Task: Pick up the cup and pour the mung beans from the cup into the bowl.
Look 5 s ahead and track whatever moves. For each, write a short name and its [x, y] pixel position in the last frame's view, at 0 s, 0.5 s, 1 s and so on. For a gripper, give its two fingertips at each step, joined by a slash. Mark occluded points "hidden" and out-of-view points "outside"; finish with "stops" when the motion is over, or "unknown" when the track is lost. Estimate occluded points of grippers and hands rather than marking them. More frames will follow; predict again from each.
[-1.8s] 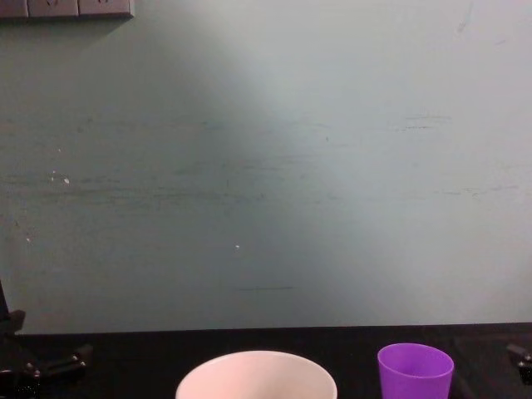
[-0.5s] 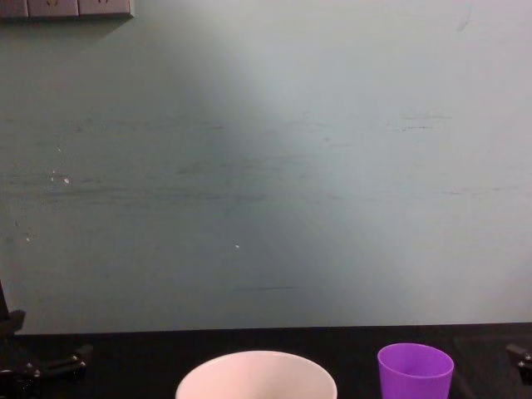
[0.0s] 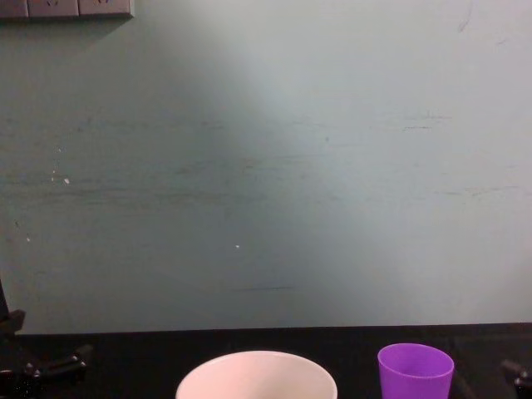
purple plastic cup: [415, 394] [415, 394] [415, 394] [415, 394] [415, 394] [414, 394] [413, 375] [413, 345] [423, 320] stops
right gripper: [505, 369]/[530, 345] [459, 397]/[517, 383] [422, 397]/[481, 375] [390, 397]/[448, 367] [379, 396]/[436, 363] [373, 391]/[429, 360] [372, 366]/[429, 340] [372, 330]/[432, 308] [382, 304]/[444, 284] stops

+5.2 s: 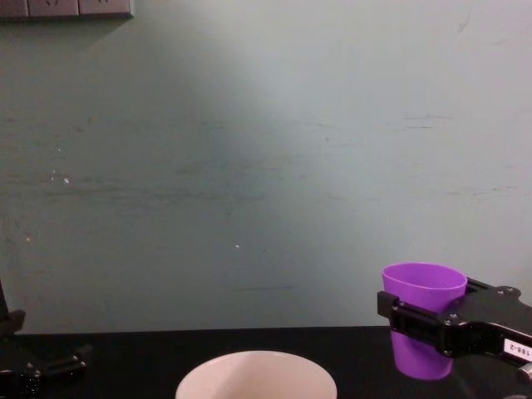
purple plastic cup: [424, 320] [424, 320] [424, 320] [424, 320] [424, 320] [424, 320] [419, 319] [393, 314] [368, 310] [335, 311] [309, 320]
right gripper: [382, 303]/[445, 284] [382, 303]/[445, 284] [382, 303]/[445, 284] [382, 303]/[445, 284] [382, 303]/[445, 284] [382, 303]/[445, 284] [377, 305]/[438, 283] [352, 314]/[405, 276] [326, 323]/[372, 270] [301, 337]/[327, 270] [285, 354]/[290, 284]

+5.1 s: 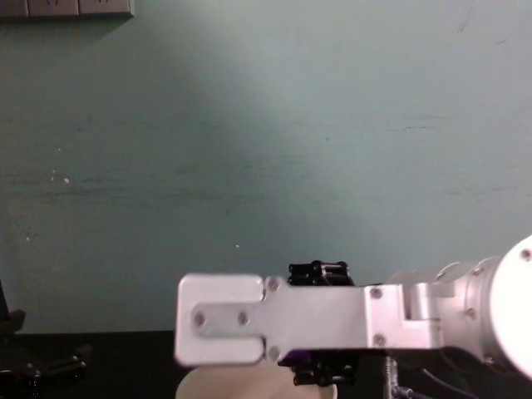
purple plastic cup: [305, 322] [299, 323] [296, 324] [293, 325] [293, 324] [292, 323] [291, 325] [293, 323] stops
right gripper: [282, 357]/[284, 287] [281, 362]/[269, 292] [282, 366]/[262, 298] [282, 368]/[256, 303] [282, 367]/[255, 302] [281, 367]/[254, 302] [280, 368]/[254, 303] [282, 367]/[255, 302] [284, 366]/[256, 301] stops

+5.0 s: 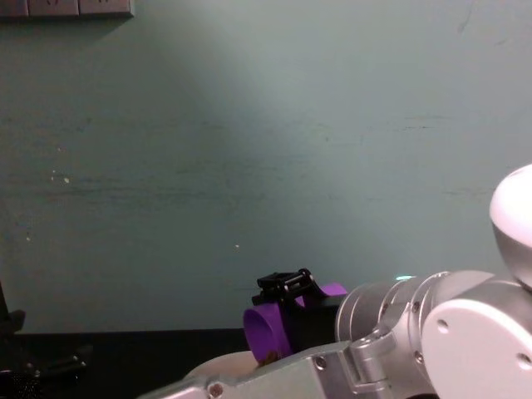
purple plastic cup: [294, 321] [296, 324] [297, 325] [297, 325] [296, 323] [310, 306] [347, 288] [389, 302] [395, 327] [394, 353] [396, 378]
mung beans: [271, 358] [274, 362] [271, 369] [269, 376] hidden hidden hidden hidden hidden hidden hidden
right gripper: [286, 364]/[255, 300] [289, 366]/[256, 303] [293, 365]/[256, 303] [296, 363]/[253, 305] [299, 361]/[248, 307] [302, 344]/[265, 283] [317, 315]/[323, 253] [346, 304]/[401, 264] [355, 317]/[410, 290] [355, 342]/[412, 316] [359, 368]/[413, 340]

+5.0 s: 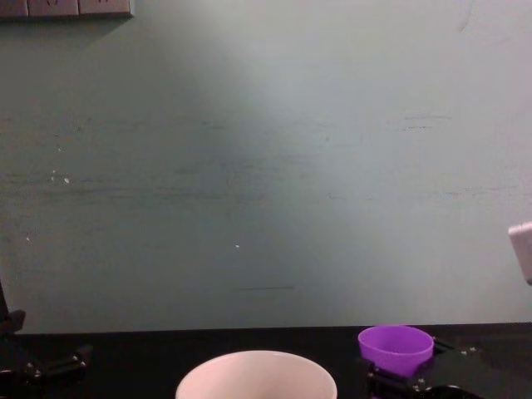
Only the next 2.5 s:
purple plastic cup: [396, 378] [395, 389] stops
right gripper: [359, 368]/[413, 340] [352, 373]/[404, 342] [359, 303]/[415, 273] [436, 273]/[497, 251] [454, 338]/[514, 316] [453, 339]/[514, 316]

